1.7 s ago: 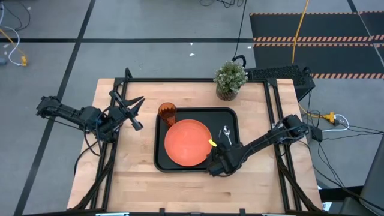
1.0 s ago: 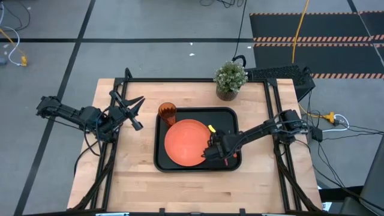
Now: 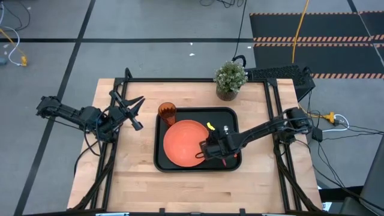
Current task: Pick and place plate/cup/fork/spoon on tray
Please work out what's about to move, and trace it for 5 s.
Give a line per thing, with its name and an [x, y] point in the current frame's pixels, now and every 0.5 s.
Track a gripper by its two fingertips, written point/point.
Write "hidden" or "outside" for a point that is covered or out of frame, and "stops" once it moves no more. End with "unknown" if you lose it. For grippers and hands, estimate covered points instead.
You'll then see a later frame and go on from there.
orange plate: [187, 143] [186, 144] [184, 144] [182, 145] [182, 145] [181, 145] [180, 144] [180, 141] stops
pink-handled fork: [218, 149] [217, 150] [216, 150] [214, 151] hidden hidden [213, 146] [213, 142] stops
orange-handled spoon: [230, 141] [230, 141] [230, 141] [230, 141] [230, 141] [230, 141] [229, 138] [228, 135] stops
robot's left gripper: [144, 96]/[145, 98] [144, 96]/[145, 98] [144, 96]/[145, 98] [144, 96]/[145, 98] [144, 97]/[145, 98] [144, 97]/[145, 98] [144, 97]/[145, 98] [144, 97]/[146, 99] [152, 108]/[153, 110] [163, 114]/[164, 116] [191, 124]/[190, 126]
robot's right gripper: [209, 136]/[214, 134] [216, 137]/[222, 135] [208, 135]/[214, 133] [209, 147]/[214, 145] [206, 152]/[210, 149] [205, 154]/[209, 151] [204, 146]/[209, 144] [202, 140]/[206, 138] [205, 127]/[208, 122] [206, 103]/[210, 98] [215, 95]/[219, 90]

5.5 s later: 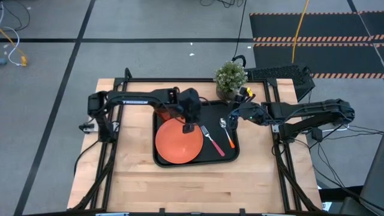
robot's left gripper: [199, 121]/[199, 122] [199, 127]/[199, 129] [199, 115]/[199, 117] [201, 122]/[202, 126] [201, 121]/[202, 129] [199, 120]/[200, 126] [205, 119]/[205, 124] [202, 123]/[202, 128] [196, 119]/[195, 126] [185, 129]/[183, 135] [197, 129]/[195, 135]

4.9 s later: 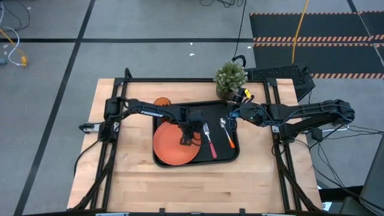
orange plate: [177, 142] [179, 141] [181, 140] [183, 139] [186, 139] [188, 138] [191, 138] stops
robot's left gripper: [194, 129]/[192, 135] [207, 127]/[206, 133] [192, 119]/[191, 126] [179, 127]/[178, 133] [181, 135]/[181, 141] [188, 134]/[188, 140] [193, 133]/[192, 139] [195, 129]/[194, 135] [195, 129]/[194, 135] [183, 130]/[182, 136] [188, 131]/[187, 137]

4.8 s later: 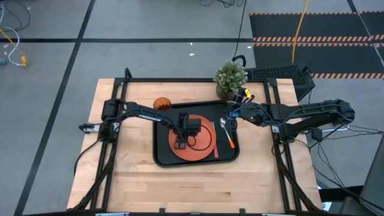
orange plate: [192, 137] [197, 137] [200, 136] [200, 136] [199, 136] [192, 137] [184, 138] stops
robot's left gripper: [185, 132]/[184, 138] [191, 131]/[189, 137] [194, 130]/[193, 136] [192, 124]/[191, 131] [189, 126]/[188, 132] [181, 132]/[180, 138] [172, 128]/[171, 134] [176, 130]/[176, 136] [180, 130]/[179, 136] [193, 115]/[193, 123] [206, 88]/[205, 95]
robot's right gripper: [221, 104]/[224, 97] [221, 104]/[223, 97] [221, 104]/[223, 97] [221, 104]/[224, 97] [221, 104]/[224, 98] [221, 104]/[224, 98] [221, 104]/[224, 98] [221, 104]/[224, 98] [221, 104]/[224, 97] [222, 97]/[226, 91] [225, 113]/[228, 107]

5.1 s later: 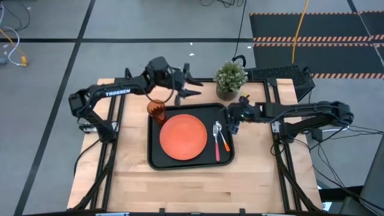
robot's left gripper: [204, 86]/[202, 94] [193, 80]/[191, 87] [188, 75]/[186, 82] [188, 77]/[186, 83] [188, 77]/[186, 84] [188, 78]/[186, 84] [188, 78]/[186, 84] [188, 78]/[186, 84] [188, 73]/[186, 80] [188, 74]/[185, 80] [187, 78]/[184, 84]
robot's right gripper: [225, 116]/[228, 111] [220, 121]/[222, 117] [214, 118]/[216, 113] [214, 120]/[215, 116] [212, 119]/[213, 114] [218, 123]/[219, 118] [220, 120]/[222, 115] [221, 134]/[224, 130] [216, 137]/[219, 134] [212, 142]/[215, 139] [180, 144]/[182, 141]

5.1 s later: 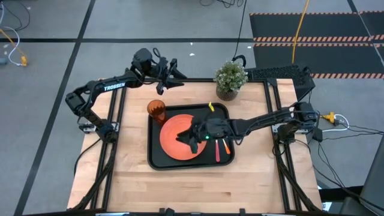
robot's right gripper: [176, 138]/[177, 135] [202, 131]/[205, 128] [218, 138]/[221, 135] [219, 138]/[223, 136] [220, 137]/[222, 135] [221, 135]/[223, 134] [221, 135]/[223, 134] [222, 136]/[224, 134] [223, 136]/[223, 136] [224, 135]/[224, 135] [221, 138]/[221, 138]

